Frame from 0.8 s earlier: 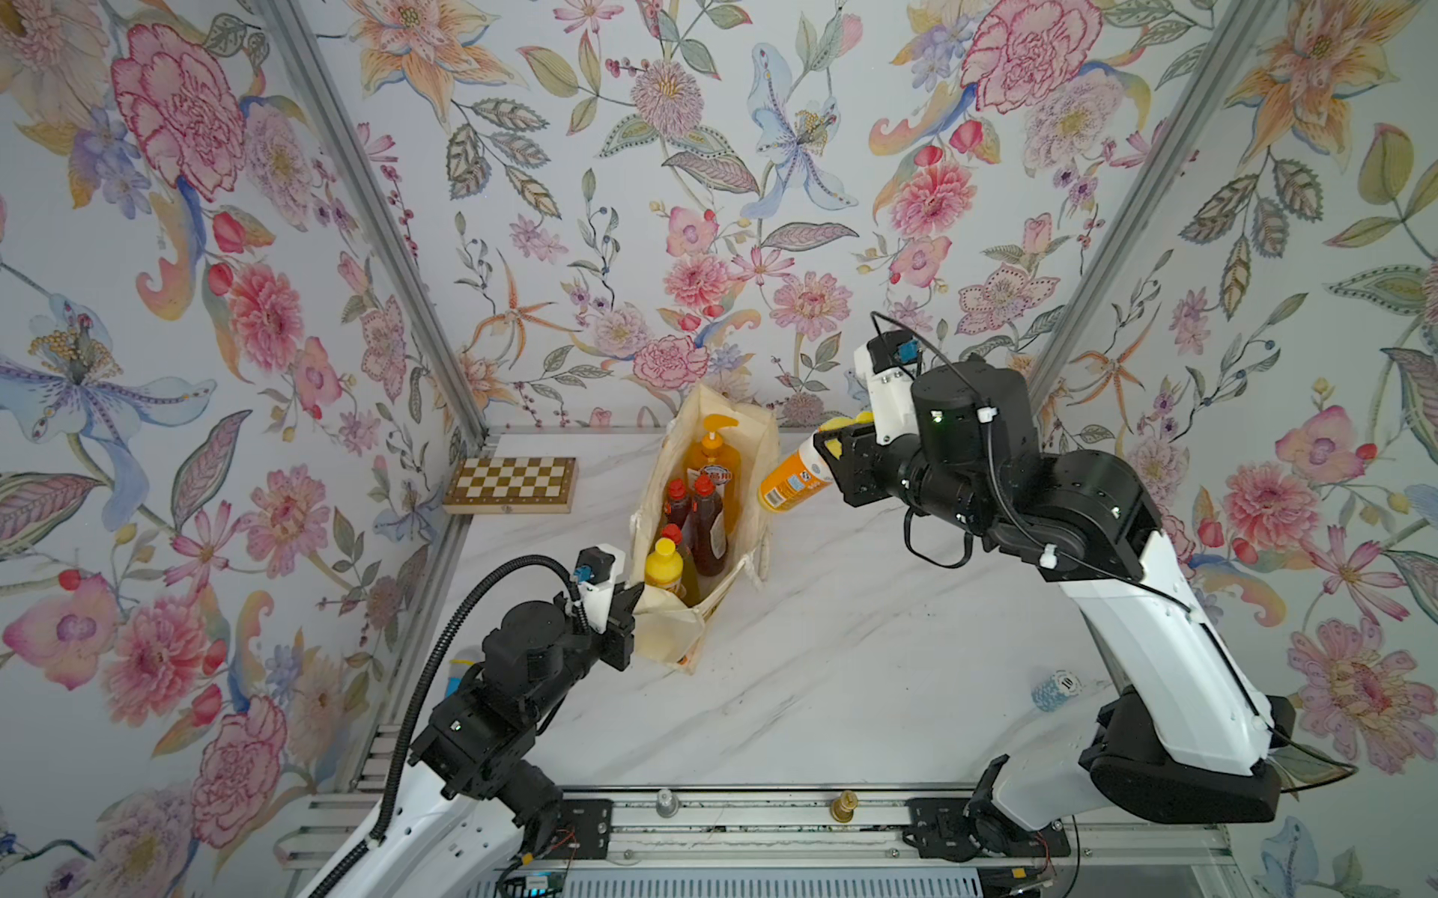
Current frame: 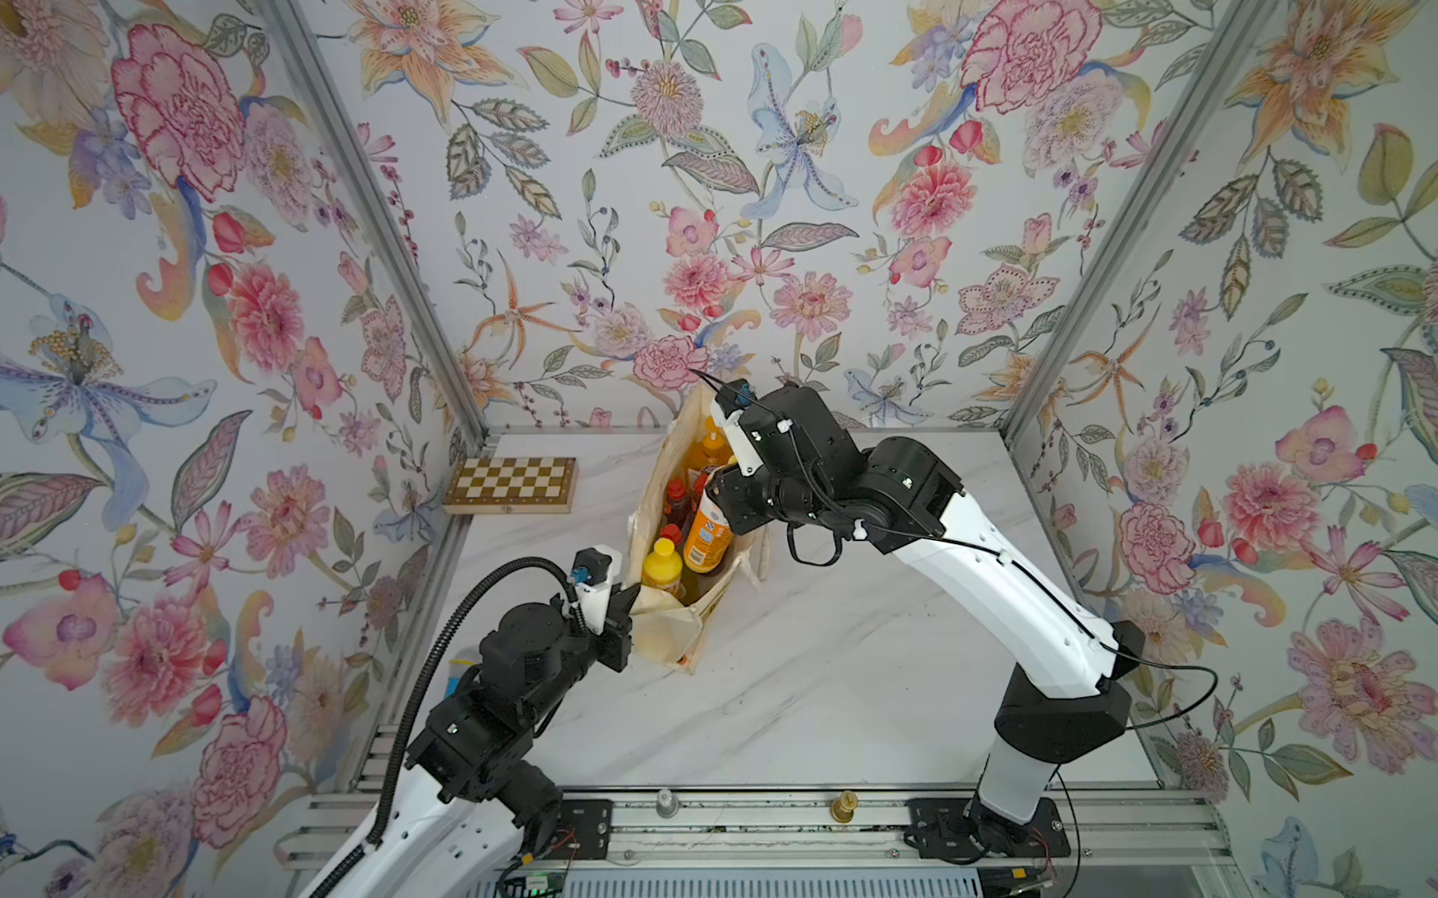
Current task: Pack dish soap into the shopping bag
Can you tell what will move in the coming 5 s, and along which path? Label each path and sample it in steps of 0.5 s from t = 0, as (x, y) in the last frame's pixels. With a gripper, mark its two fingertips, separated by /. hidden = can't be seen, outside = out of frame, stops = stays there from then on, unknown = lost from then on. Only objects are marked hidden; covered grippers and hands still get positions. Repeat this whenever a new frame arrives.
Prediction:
orange dish soap bottle with yellow cap: (712, 525) (704, 555) (698, 569) (695, 575) (697, 576) (694, 577) stops
robot's left gripper: (635, 585)/(640, 587) (635, 581)/(640, 583) (632, 580)/(637, 582) (631, 579)/(636, 581) (628, 579)/(635, 582) (597, 546)/(637, 567) (590, 524)/(645, 542) (591, 531)/(636, 541) (611, 538)/(620, 540) stops
robot's right gripper: (710, 489)/(731, 480) (693, 522)/(714, 513) (684, 547)/(703, 538) (682, 555)/(701, 547) (683, 554)/(702, 547) (678, 556)/(698, 549) stops

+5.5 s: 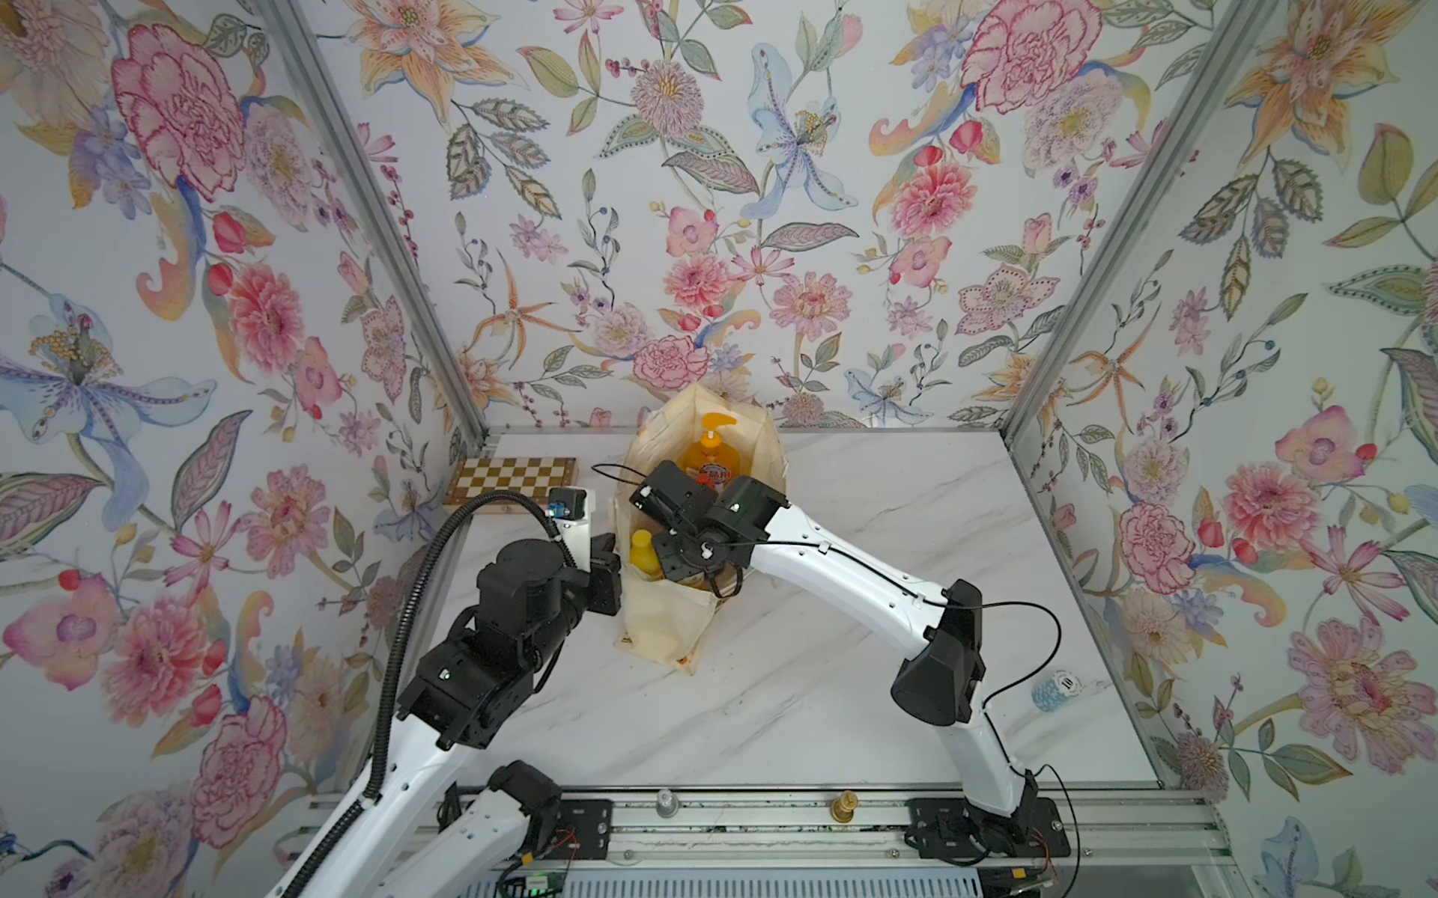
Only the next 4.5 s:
robot's left gripper: (611, 537)/(613, 537) (612, 538)/(613, 538) (604, 537)/(616, 540) (526, 486)/(599, 493) (456, 505)/(533, 489) (457, 549)/(523, 525) (475, 574)/(540, 556) (494, 572)/(556, 560) (512, 553)/(572, 550) (521, 551)/(581, 552)
robot's right gripper: (667, 559)/(697, 548) (659, 539)/(694, 527) (663, 510)/(708, 496) (803, 461)/(876, 459) (904, 530)/(977, 540) (908, 551)/(975, 552) (950, 573)/(1013, 584) (925, 571)/(983, 577) (909, 565)/(965, 565) (918, 558)/(973, 560)

